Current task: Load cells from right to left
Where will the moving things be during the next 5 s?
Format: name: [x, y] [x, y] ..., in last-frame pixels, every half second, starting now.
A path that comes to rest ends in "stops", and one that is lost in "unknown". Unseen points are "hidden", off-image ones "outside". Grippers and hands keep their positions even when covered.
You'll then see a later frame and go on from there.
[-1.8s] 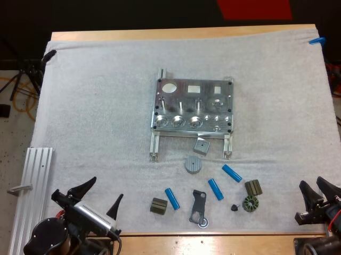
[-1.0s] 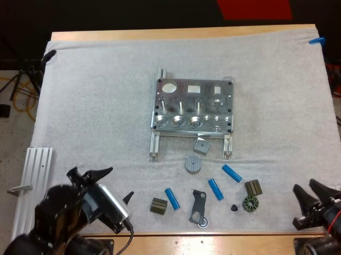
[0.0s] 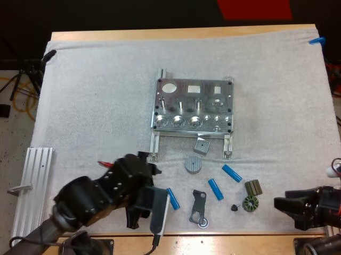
blue cylindrical battery cell: [172, 199] [172, 199] [172, 199] [172, 199] [172, 199] [172, 199] [172, 199] [174, 198] [179, 196] [186, 192] [190, 188]
robot's left gripper: [158, 185] [174, 181] [177, 186] [181, 188] [178, 180] [177, 183] [177, 185] [177, 187] [177, 189] [182, 185] [182, 183]
robot's right gripper: [286, 198] [283, 203] [283, 203] [283, 203] [283, 203] [283, 203] [283, 203] [283, 203] [283, 200] [283, 196] [275, 189]

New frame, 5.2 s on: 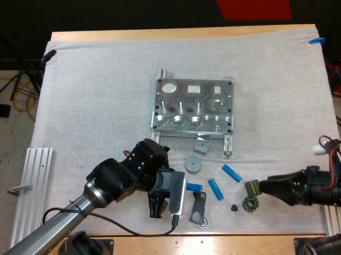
blue cylindrical battery cell: [190, 186] [193, 184] [197, 181] [199, 179] [200, 179] [200, 178] [200, 177] [200, 174] [201, 173] [202, 171] [212, 164]
robot's left gripper: [183, 182] [191, 178] [197, 177] [198, 176] [198, 176] [199, 175] [199, 175] [199, 173] [198, 173] [199, 178] [182, 171]
robot's right gripper: [270, 182] [265, 173] [238, 172] [217, 174] [216, 174] [216, 175] [215, 174] [213, 168] [212, 165] [210, 162] [213, 159]

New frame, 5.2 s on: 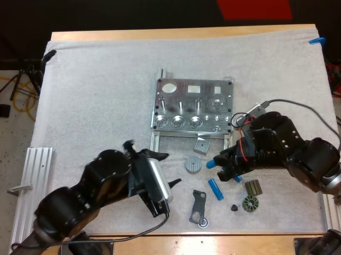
blue cylindrical battery cell: [217, 161] [230, 151] hidden hidden hidden hidden hidden hidden hidden hidden hidden
robot's left gripper: [170, 169] [163, 169] [162, 168] [160, 166] stops
robot's right gripper: [223, 155] [236, 143] [232, 136] [234, 113] [227, 114] [227, 112] [227, 112] [227, 113] [227, 111] [227, 107] [229, 101]

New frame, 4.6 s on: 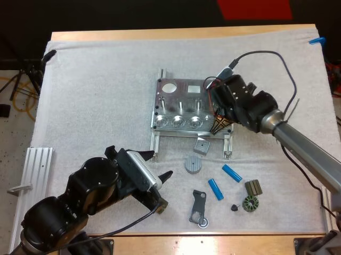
robot's left gripper: [160, 166] [160, 166] [160, 166] [160, 166] [160, 166] [160, 166] [162, 167] [163, 169] [174, 168] [185, 166] [195, 173]
robot's right gripper: [227, 105] [230, 101] [230, 102] [232, 102] [235, 101] [247, 113] [265, 135] [279, 160] [274, 169] [265, 180] [265, 182]

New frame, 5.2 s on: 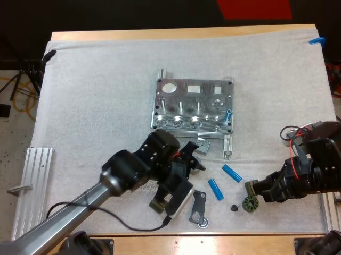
blue cylindrical battery cell: [216, 189] [216, 189] [216, 189] [216, 189] [216, 189] [217, 189] [220, 193] [210, 190] [200, 180] [194, 176] [189, 173]
robot's left gripper: [201, 174] [216, 173] [221, 182] [222, 181] [223, 181] [222, 182] [225, 188] [213, 186] [201, 179] [191, 175] [183, 174]
robot's right gripper: [265, 182] [265, 182] [265, 182] [265, 182] [265, 182] [265, 182] [265, 182] [265, 182] [264, 180] [259, 170] [255, 165]

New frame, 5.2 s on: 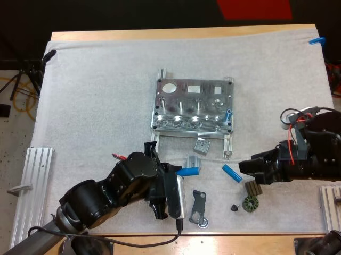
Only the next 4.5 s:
blue cylindrical battery cell: [187, 172] [187, 172] [190, 174] [190, 174] [190, 174] [190, 173] [190, 174] [191, 175] [198, 178] [211, 172]
robot's left gripper: [181, 173] [181, 173] [184, 174] [185, 175] [186, 175] [186, 174] [186, 175] [185, 175] [173, 180] [154, 168]
robot's right gripper: [251, 161] [232, 165] [215, 171] [203, 170] [201, 173] [200, 172] [200, 172] [201, 172] [208, 178] [220, 168]

